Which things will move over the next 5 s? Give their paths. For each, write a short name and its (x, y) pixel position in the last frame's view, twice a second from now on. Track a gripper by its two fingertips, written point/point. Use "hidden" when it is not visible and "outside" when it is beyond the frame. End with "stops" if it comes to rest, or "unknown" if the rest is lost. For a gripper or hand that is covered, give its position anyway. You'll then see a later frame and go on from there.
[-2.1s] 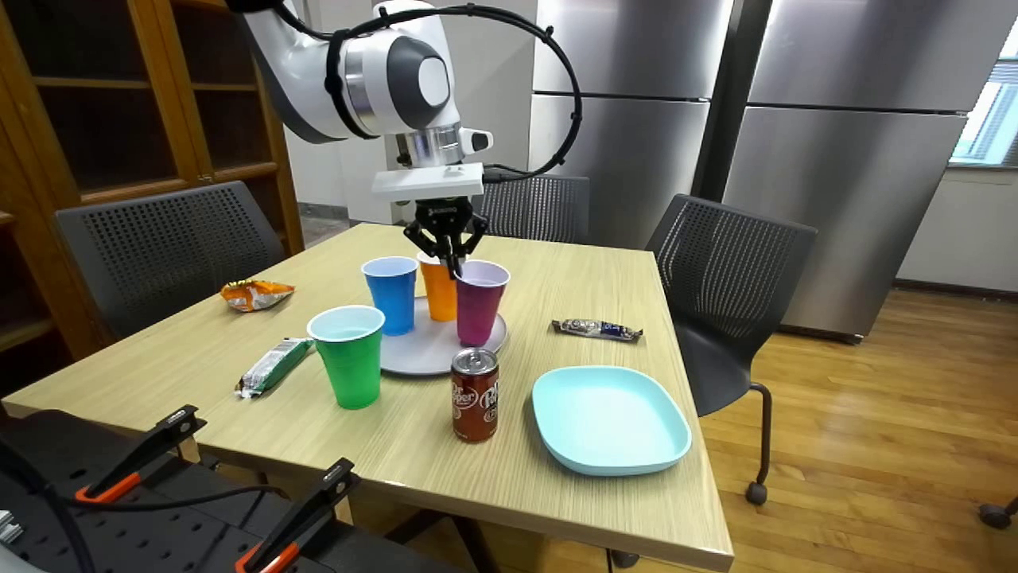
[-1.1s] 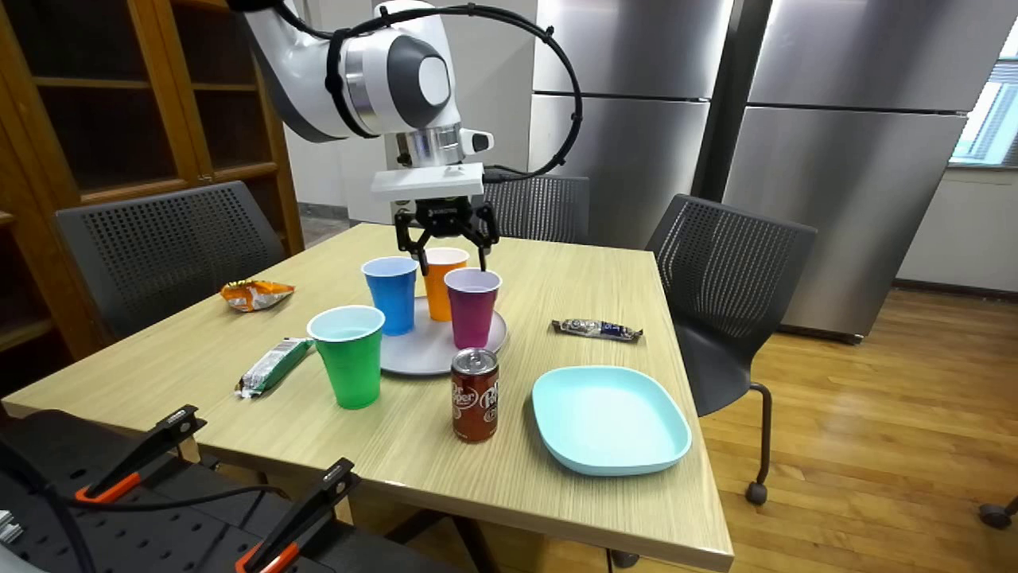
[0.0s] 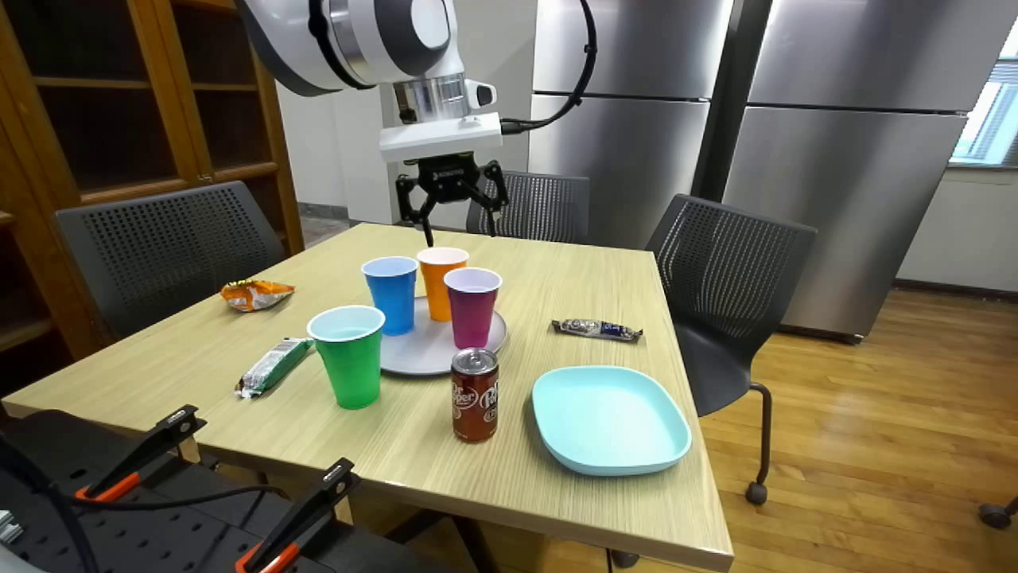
gripper: (490, 235)/(433, 246) (485, 237)/(428, 247) (451, 243)/(393, 255) (422, 257)/(362, 273) (405, 272)/(344, 289) (403, 281)/(342, 298) (403, 292)/(343, 309) (402, 303)/(344, 321) (395, 313)/(341, 330) (380, 323)/(359, 329) (368, 324)/(366, 325)

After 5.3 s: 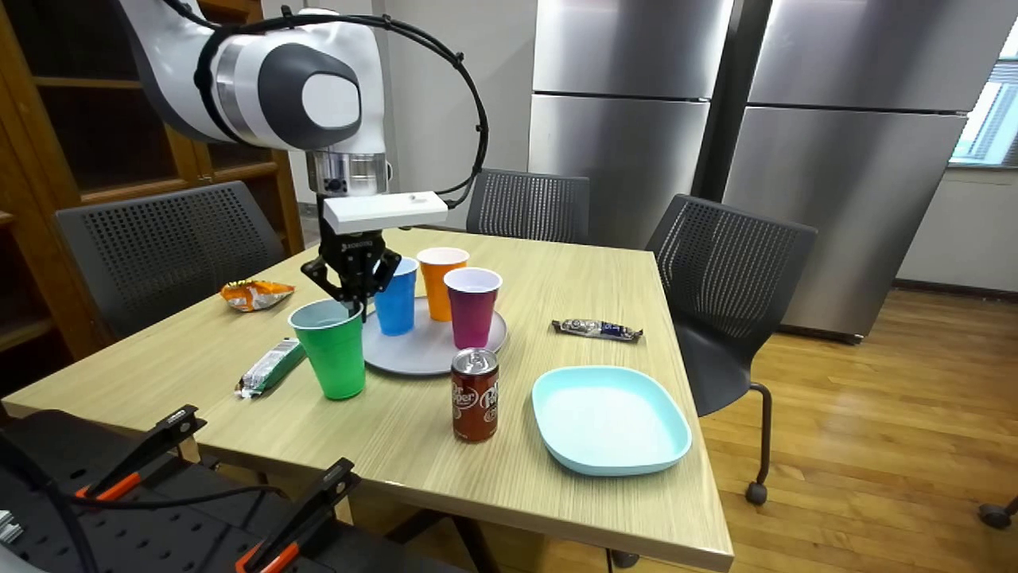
green plastic cup: (332, 349) (331, 323) (357, 301) (374, 296) (388, 303) (393, 312) (396, 317) (399, 321) stops
gripper: (360, 321)/(357, 322) (358, 299)/(355, 300) (384, 276)/(381, 276) (398, 273)/(396, 274) (411, 281)/(409, 282) (417, 290)/(415, 291) (416, 295)/(414, 295) (416, 295)/(414, 296) (426, 291)/(403, 298) (436, 281)/(393, 295) (432, 268)/(389, 282)

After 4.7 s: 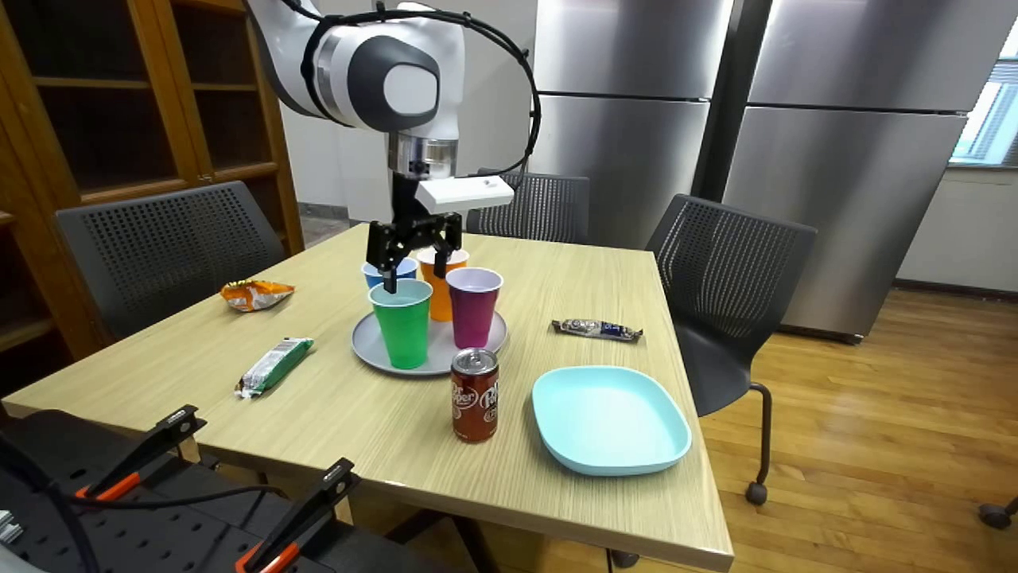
gripper: (436, 278)/(393, 292) (431, 262)/(388, 276) (450, 244)/(404, 256) (498, 217)/(443, 227) (538, 220)/(478, 226) (537, 222)/(478, 228) (547, 237)/(490, 238) (577, 259)/(528, 253) (581, 278)/(543, 266) (588, 299)/(560, 283) (593, 323)/(571, 304)

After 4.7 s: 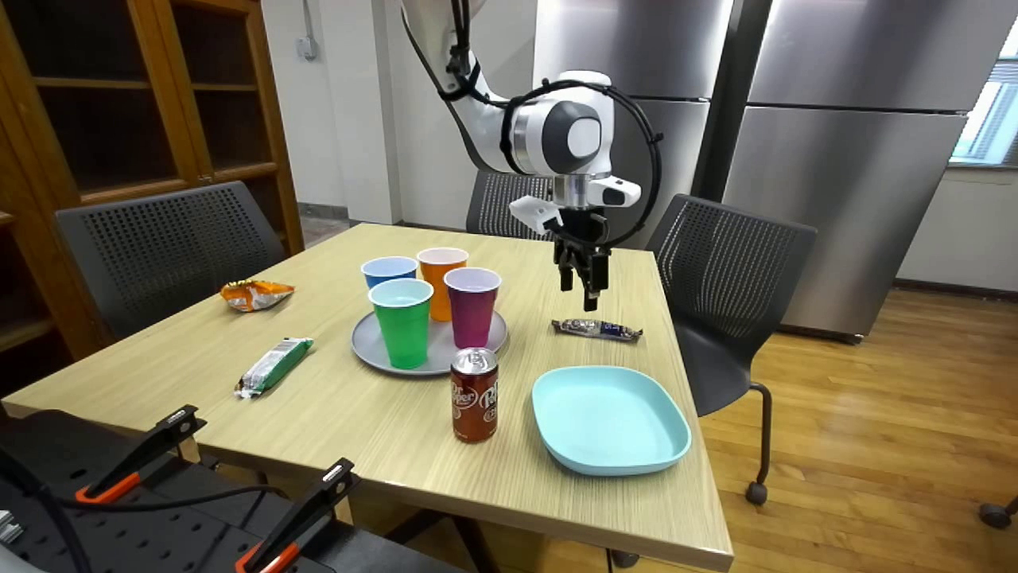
gripper: (592, 311)/(566, 293) (593, 330)/(573, 311) (593, 335)/(575, 317) (594, 338)/(577, 321) (589, 337)/(581, 330) (590, 332)/(584, 326) (594, 305)/(591, 302) (589, 293)/(588, 293) (585, 300)/(575, 293) (590, 299)/(567, 283) (589, 311)/(570, 292)

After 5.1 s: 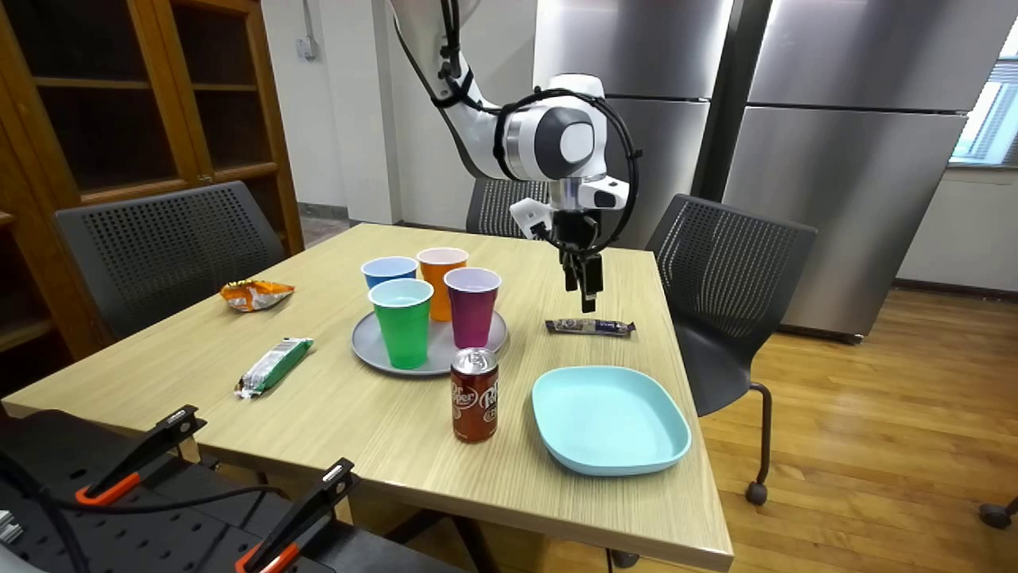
gripper: (590, 312)/(571, 293) (600, 328)/(583, 308) (599, 338)/(582, 319) (599, 339)/(582, 319) (596, 341)/(579, 321) (593, 340)/(575, 322) (592, 341)/(575, 324) (590, 340)/(582, 332) (592, 338)/(588, 334) (601, 331)/(597, 327) (601, 333)/(597, 329)

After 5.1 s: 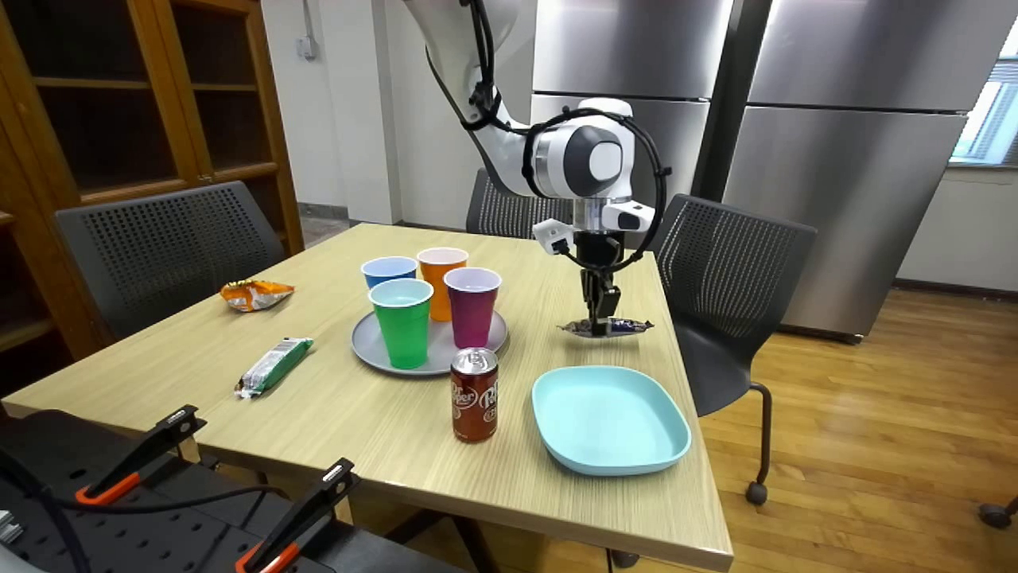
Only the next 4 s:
dark wrapped snack bar: (606, 328) (603, 335) (605, 340) (611, 351) (624, 376) (619, 394) (616, 406) (616, 437) (616, 439)
gripper: (600, 337)/(596, 333) (597, 346)/(593, 341) (594, 350)/(590, 344) (603, 361)/(598, 354) (618, 388)/(611, 381) (612, 407)/(605, 400) (608, 418)/(601, 410) (612, 425)/(598, 408) (625, 400)/(594, 368)

